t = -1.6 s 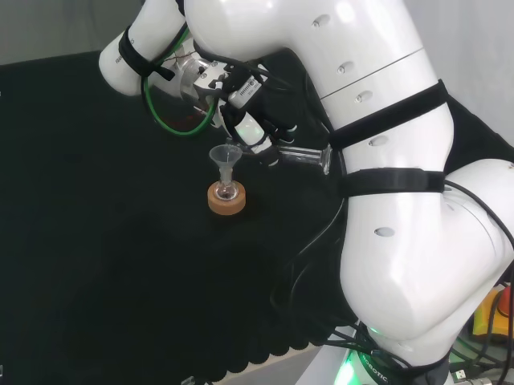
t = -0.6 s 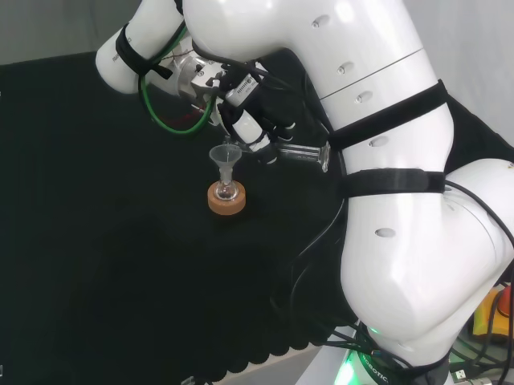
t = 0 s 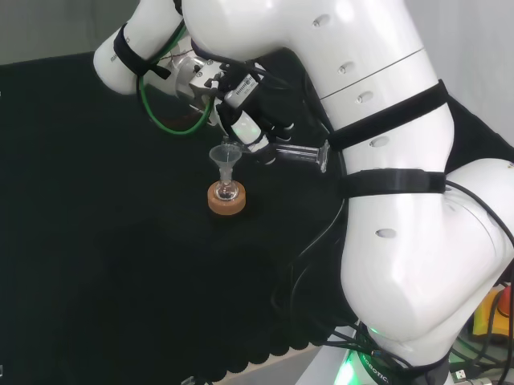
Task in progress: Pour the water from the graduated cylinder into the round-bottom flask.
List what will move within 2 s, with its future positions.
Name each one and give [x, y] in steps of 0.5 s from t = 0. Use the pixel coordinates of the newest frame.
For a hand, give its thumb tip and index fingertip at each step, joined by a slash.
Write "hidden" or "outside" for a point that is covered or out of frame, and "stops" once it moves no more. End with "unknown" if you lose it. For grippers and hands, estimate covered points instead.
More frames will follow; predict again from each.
clear graduated cylinder: [275, 150] [263, 151] [268, 146] [274, 140] [279, 136]
five-fingered robot hand: [269, 161]/[251, 148] [258, 161]/[240, 148] [264, 156]/[246, 142] [269, 150]/[252, 136] [274, 145]/[257, 132]

